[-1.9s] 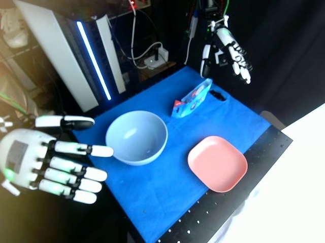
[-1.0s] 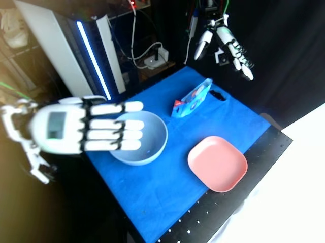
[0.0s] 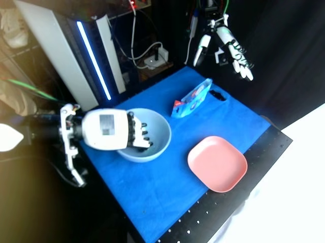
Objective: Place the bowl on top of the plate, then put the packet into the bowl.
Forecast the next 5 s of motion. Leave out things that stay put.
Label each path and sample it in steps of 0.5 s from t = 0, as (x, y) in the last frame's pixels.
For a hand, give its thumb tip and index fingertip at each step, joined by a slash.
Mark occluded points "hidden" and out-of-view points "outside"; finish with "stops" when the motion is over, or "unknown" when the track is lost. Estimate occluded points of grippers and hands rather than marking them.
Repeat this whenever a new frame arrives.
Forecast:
light blue bowl: (142, 135) (133, 140) (137, 143) (146, 151) (153, 162) (154, 158) (154, 155) (154, 155) (157, 156) (161, 160) (154, 165)
left robot hand: (127, 120)/(144, 129) (133, 111)/(129, 125) (138, 113)/(135, 125) (146, 114)/(149, 128) (158, 111)/(162, 131) (158, 98)/(180, 123) (155, 92)/(192, 119) (141, 111)/(179, 130) (135, 128)/(169, 141) (141, 139)/(165, 150) (145, 139)/(164, 149)

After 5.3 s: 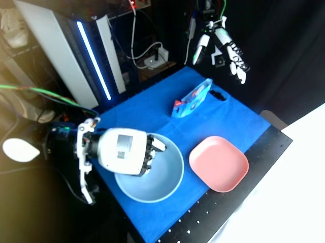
light blue bowl: (149, 168) (158, 166) (171, 162) (193, 161) (213, 157) (227, 156) (237, 154) (234, 154) (235, 157) stops
pink square plate: (219, 164) (219, 164) (219, 164) (219, 164) (219, 164) (220, 165) (226, 165) (231, 164) stops
left robot hand: (148, 139)/(164, 149) (153, 133)/(167, 143) (162, 124)/(178, 138) (179, 122)/(194, 137) (198, 124)/(208, 135) (208, 128)/(221, 137) (210, 126)/(232, 136) (200, 118)/(231, 128) (186, 99)/(230, 106) (147, 96)/(187, 108) (120, 104)/(150, 124)
right robot hand: (194, 64)/(234, 74) (195, 64)/(234, 74) (195, 65)/(234, 74) (194, 65)/(235, 76) (194, 65)/(237, 78) (193, 65)/(238, 79) (193, 65)/(239, 79) (194, 65)/(239, 78) (195, 66)/(240, 75) (190, 77)/(226, 90) (192, 90)/(207, 104)

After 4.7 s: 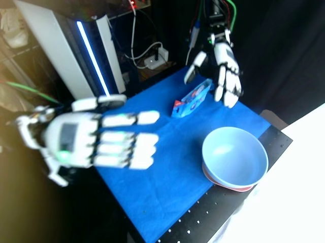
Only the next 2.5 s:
blue packet: (192, 99) (199, 101) (227, 97) (239, 108) (241, 128) (242, 148)
left robot hand: (126, 99)/(158, 116) (117, 108)/(144, 129) (118, 112)/(144, 132) (118, 115)/(143, 134) (118, 116)/(143, 134) (118, 118)/(142, 135)
right robot hand: (186, 83)/(217, 100) (196, 94)/(201, 106) (222, 85)/(231, 101) (228, 79)/(247, 95) (221, 77)/(255, 88) (214, 74)/(262, 82)

